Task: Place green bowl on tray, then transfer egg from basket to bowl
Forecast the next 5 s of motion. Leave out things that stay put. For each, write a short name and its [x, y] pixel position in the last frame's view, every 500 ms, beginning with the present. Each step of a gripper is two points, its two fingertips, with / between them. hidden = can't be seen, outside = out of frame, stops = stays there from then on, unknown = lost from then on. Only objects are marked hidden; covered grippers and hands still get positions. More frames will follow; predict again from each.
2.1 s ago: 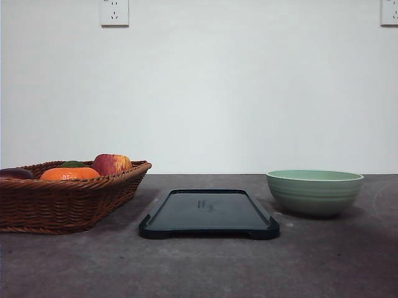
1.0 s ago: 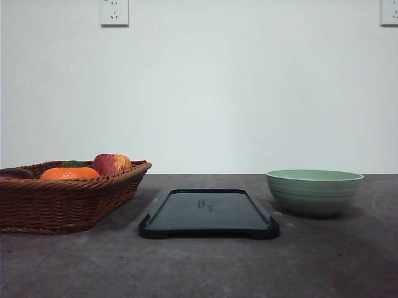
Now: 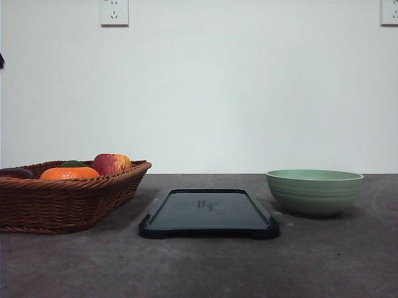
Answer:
green bowl: [315, 193] [315, 193] [315, 193] [315, 193] [314, 181] [313, 144] [247, 114] [202, 151] [206, 185] [206, 188] [204, 188]
robot's left gripper: [5, 68]/[5, 68] [17, 102]/[21, 101] [10, 104]/[34, 95] [12, 101]/[35, 93] [18, 95]/[41, 86] stops
robot's right gripper: outside [386, 118]/[392, 120] [376, 109]/outside [353, 133]/[374, 140] [353, 187]/[358, 189] [349, 151]/[349, 151] [270, 99]/[270, 99] [235, 154]/[235, 154] [236, 177]/[236, 177] [232, 181]/[239, 182] [229, 150]/[239, 152]

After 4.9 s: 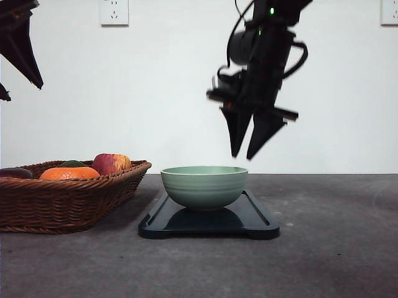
brown egg: hidden hidden hidden hidden hidden hidden hidden [62, 142] [98, 107] [160, 98] [195, 142]
robot's left gripper: [17, 96]/[40, 88] [17, 95]/[40, 87] [18, 95]/[41, 87] [44, 100]/[71, 89] [63, 151]/[88, 147] [66, 190]/[91, 188] [73, 198]/[85, 197] [71, 182]/[84, 181] [92, 115]/[103, 112] [168, 93]/[179, 89] [203, 153]/[215, 151]
robot's right gripper: [232, 157]/[242, 159] [234, 127]/[244, 130] [283, 131]/[293, 134] [342, 135]/[354, 139] [343, 125]/[354, 129] [338, 119]/[349, 123] stops

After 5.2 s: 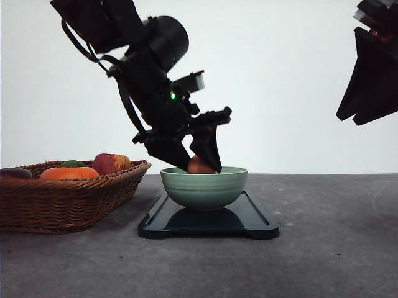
robot's left gripper: [207, 172]/[218, 170] [210, 187]/[222, 186] [207, 191]/[225, 189] [208, 177]/[226, 174] [191, 129]/[209, 123] [121, 82]/[140, 74] [58, 108]/[79, 98] [52, 118]/[54, 117] [53, 117]/[53, 117] [12, 93]/[12, 93] outside
robot's right gripper: [337, 118]/[348, 122] [337, 118]/[348, 122] [337, 118]/[348, 122] [337, 118]/[348, 122] [337, 118]/[348, 122] [333, 114]/[344, 118] [330, 109]/[341, 113] [332, 110]/[333, 110] [325, 102]/[326, 102] [323, 98]/[324, 99] [323, 98]/[324, 99]

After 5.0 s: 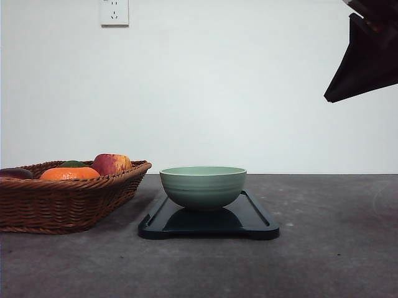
robot's right gripper: [323, 98]/[324, 99] [322, 96]/[323, 97] [322, 96]/[323, 96] [377, 92]/[378, 92] outside outside outside stops

